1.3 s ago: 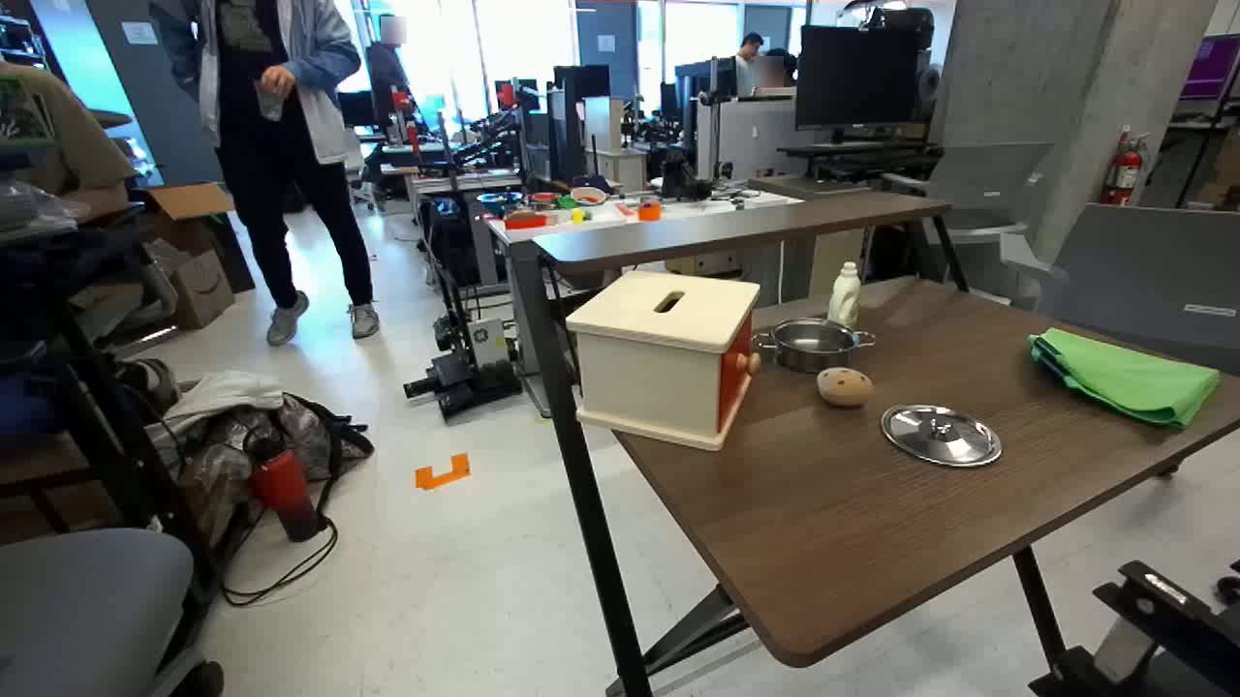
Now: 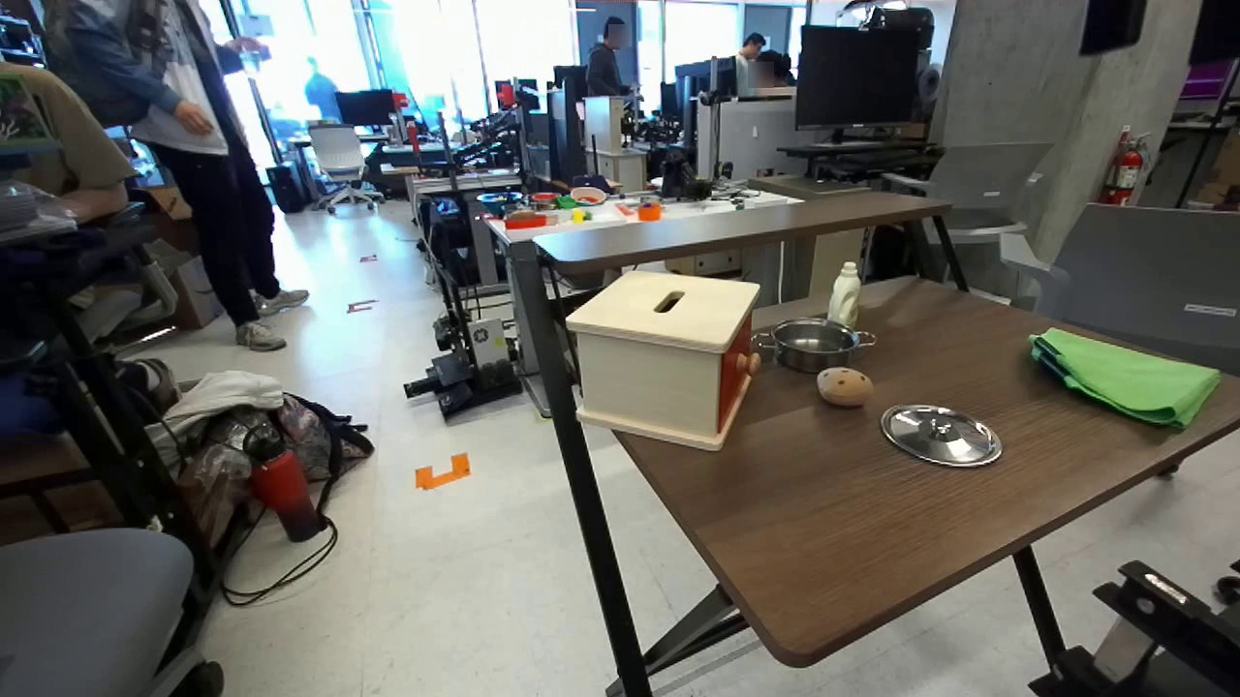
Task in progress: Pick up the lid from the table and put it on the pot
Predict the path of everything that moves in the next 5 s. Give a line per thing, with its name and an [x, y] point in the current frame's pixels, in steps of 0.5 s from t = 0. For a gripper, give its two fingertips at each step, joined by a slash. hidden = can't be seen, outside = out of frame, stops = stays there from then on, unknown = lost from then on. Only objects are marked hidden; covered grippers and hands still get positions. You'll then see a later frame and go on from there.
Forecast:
gripper: [1221, 60]/[1120, 52] [1134, 234]/[1023, 250] [1036, 302]/[929, 324] [993, 329]/[894, 346] [994, 334]/[896, 352] [972, 360]/[874, 375] [966, 402]/[868, 412] [984, 417]/[884, 425] [974, 428]/[904, 433] [952, 429]/[928, 431] [950, 426]/[926, 428]

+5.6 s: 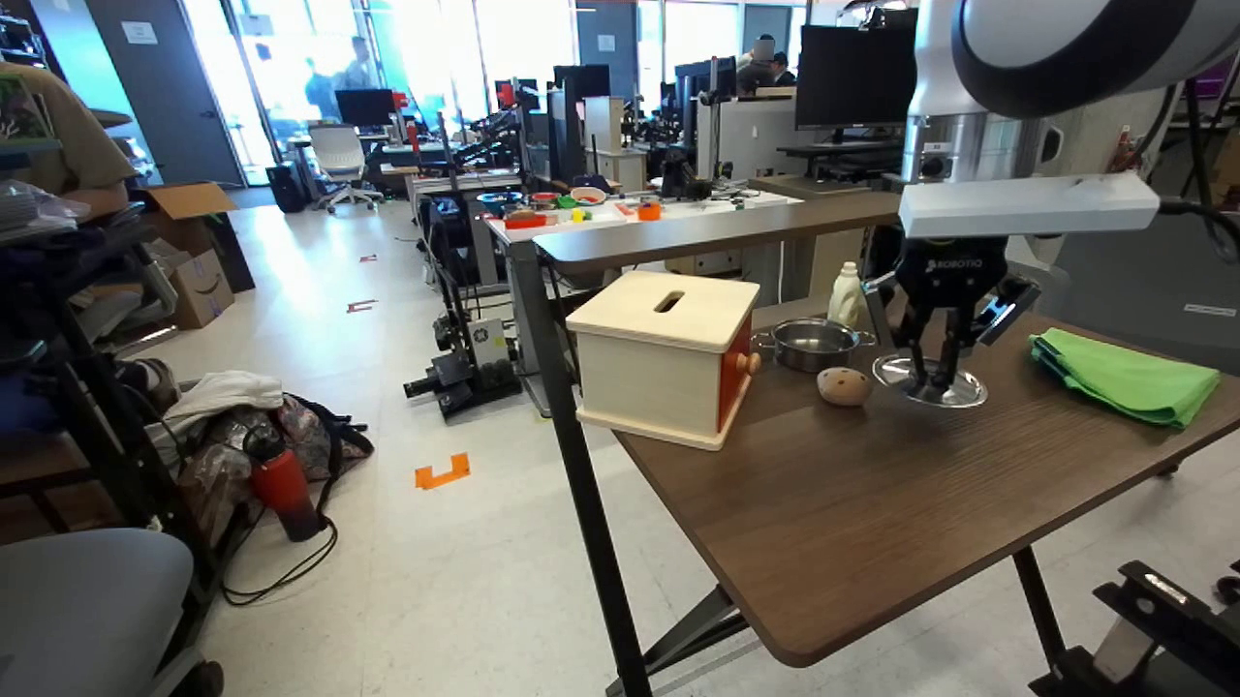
round steel lid: [928, 381] [919, 338] [890, 324] [862, 317] [838, 320] [817, 326] [802, 329] [793, 328] stops
gripper: [943, 379]/[919, 379] [936, 337]/[913, 337] [905, 319]/[884, 320] [873, 314]/[853, 315] [850, 319]/[831, 320] [827, 321]/[809, 323] [812, 327]/[794, 329] [801, 325]/[784, 326] [810, 321]/[776, 325] [837, 308]/[765, 318] [849, 298]/[772, 312]

